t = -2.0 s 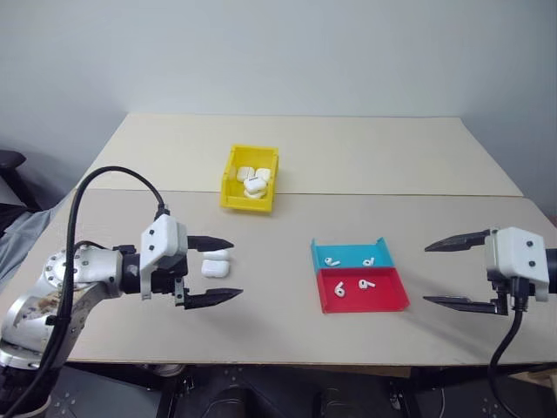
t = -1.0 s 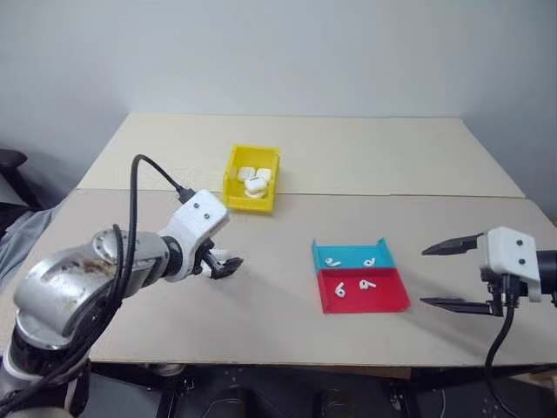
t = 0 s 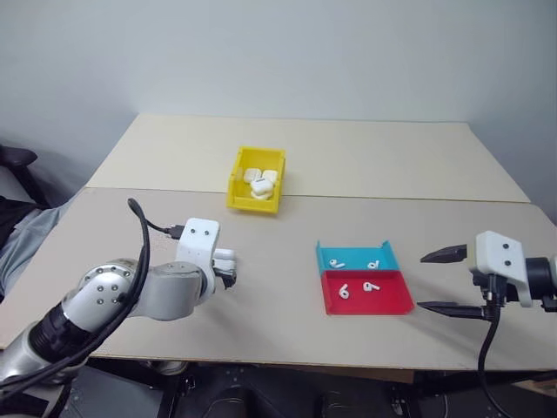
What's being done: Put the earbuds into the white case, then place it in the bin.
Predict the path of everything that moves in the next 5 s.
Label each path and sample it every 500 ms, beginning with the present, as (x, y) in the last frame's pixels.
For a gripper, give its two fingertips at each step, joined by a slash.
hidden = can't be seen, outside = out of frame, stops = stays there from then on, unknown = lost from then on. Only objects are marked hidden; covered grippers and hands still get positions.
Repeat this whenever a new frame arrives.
white earbud charging case: (223, 264) (224, 264) (224, 264) (226, 264) (229, 263) (231, 223) (285, 224) (281, 268) stops
left gripper: (204, 272)/(233, 278) (206, 271)/(239, 276) (208, 270)/(244, 275) (211, 269)/(246, 274) (215, 267)/(243, 273) (217, 227)/(242, 233) (277, 217)/(304, 240) (275, 253)/(295, 289) stops
right gripper: (419, 260)/(416, 303) (422, 263)/(417, 305) (424, 265)/(418, 307) (425, 266)/(420, 308) (427, 265)/(421, 307) (426, 253)/(419, 297) (395, 245)/(406, 292) (370, 257)/(386, 300) (366, 268)/(373, 298) (363, 276)/(368, 299) (361, 279)/(365, 297)

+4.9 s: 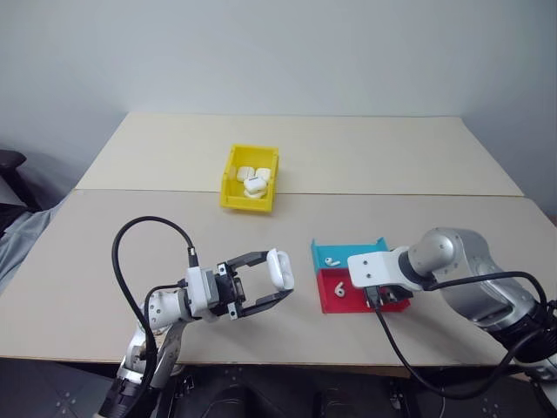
white earbud charging case: (280, 269) (280, 269) (280, 271) (278, 270) (277, 270) (277, 271) (277, 270) (276, 269) (286, 257) (304, 241) (310, 238)
white earbud: hidden hidden (350, 292) (350, 293) (350, 293) hidden hidden hidden (345, 259) (338, 210) (322, 216)
left gripper: (274, 253)/(294, 289) (274, 253)/(294, 288) (274, 255)/(293, 290) (272, 255)/(290, 289) (272, 254)/(290, 288) (271, 256)/(289, 289) (270, 256)/(289, 288) (270, 255)/(289, 287) (278, 243)/(301, 278) (295, 228)/(322, 270) (301, 226)/(331, 270)
right gripper: (361, 279)/(366, 298) (361, 281)/(365, 294) (359, 283)/(361, 291) (361, 280)/(365, 292) (353, 282)/(358, 296) (349, 286)/(352, 297) (348, 287)/(351, 296) (349, 289)/(351, 296) (344, 254)/(344, 265) (336, 202)/(331, 221) (320, 206)/(315, 227)

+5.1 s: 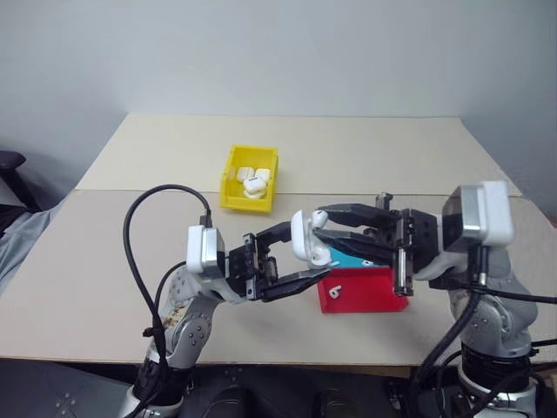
white earbud charging case: (311, 239) (308, 241) (306, 247) (266, 281) (265, 289) (264, 288) (264, 287) (264, 285) (265, 285) (267, 283) (279, 268)
white earbud: (319, 220) (316, 222) (312, 236) (271, 272) (268, 279) (267, 278) (266, 277) (267, 276) (268, 275) (270, 274) (282, 259)
left gripper: (302, 226)/(332, 270) (299, 228)/(329, 272) (298, 233)/(326, 275) (262, 265)/(279, 303) (260, 273)/(278, 309) (259, 273)/(277, 308) (259, 271)/(277, 306) (259, 270)/(276, 305) (261, 269)/(278, 304) (262, 268)/(280, 302) (273, 254)/(294, 289)
right gripper: (316, 210)/(312, 231) (313, 212)/(309, 233) (318, 219)/(314, 255) (353, 224)/(357, 245) (327, 241)/(332, 259) (324, 250)/(332, 264) (325, 253)/(330, 265) (325, 256)/(329, 265) (326, 257)/(329, 264) (326, 257)/(328, 264) (341, 225)/(340, 234)

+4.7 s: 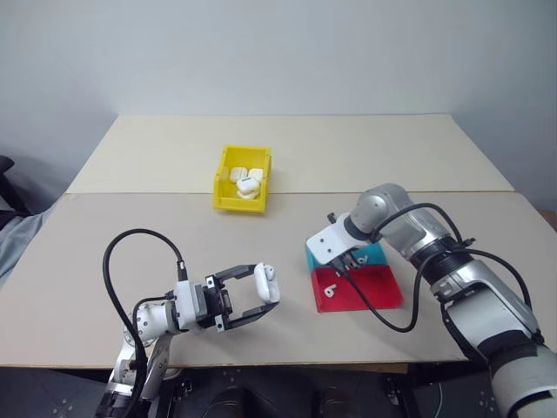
white earbud charging case: (267, 283) (287, 259) (306, 234) (317, 231) (321, 230) (325, 230) (341, 231) (351, 233) hidden hidden hidden
white earbud: (270, 273) (289, 249) (309, 225) (321, 220) (325, 219) (326, 219) hidden hidden hidden hidden hidden
white earbud: hidden hidden (378, 157) (372, 187) (349, 216) (331, 239) hidden hidden hidden hidden hidden
left gripper: (263, 267)/(280, 302) (280, 246)/(302, 281) (297, 224)/(325, 259) (308, 220)/(336, 257) (312, 219)/(340, 258) (316, 218)/(342, 256) (330, 217)/(356, 254) (339, 218)/(364, 254) (287, 164)/(317, 182) (244, 132)/(276, 135) (243, 156)/(272, 165)
right gripper: (326, 257)/(328, 263) (351, 204)/(348, 215) (377, 151)/(368, 166) (371, 181)/(362, 197) (349, 209)/(341, 225) (330, 227)/(325, 248) (322, 225)/(320, 237) (314, 227)/(314, 232) (337, 209)/(337, 213) (356, 197)/(356, 201) (359, 214)/(359, 217)

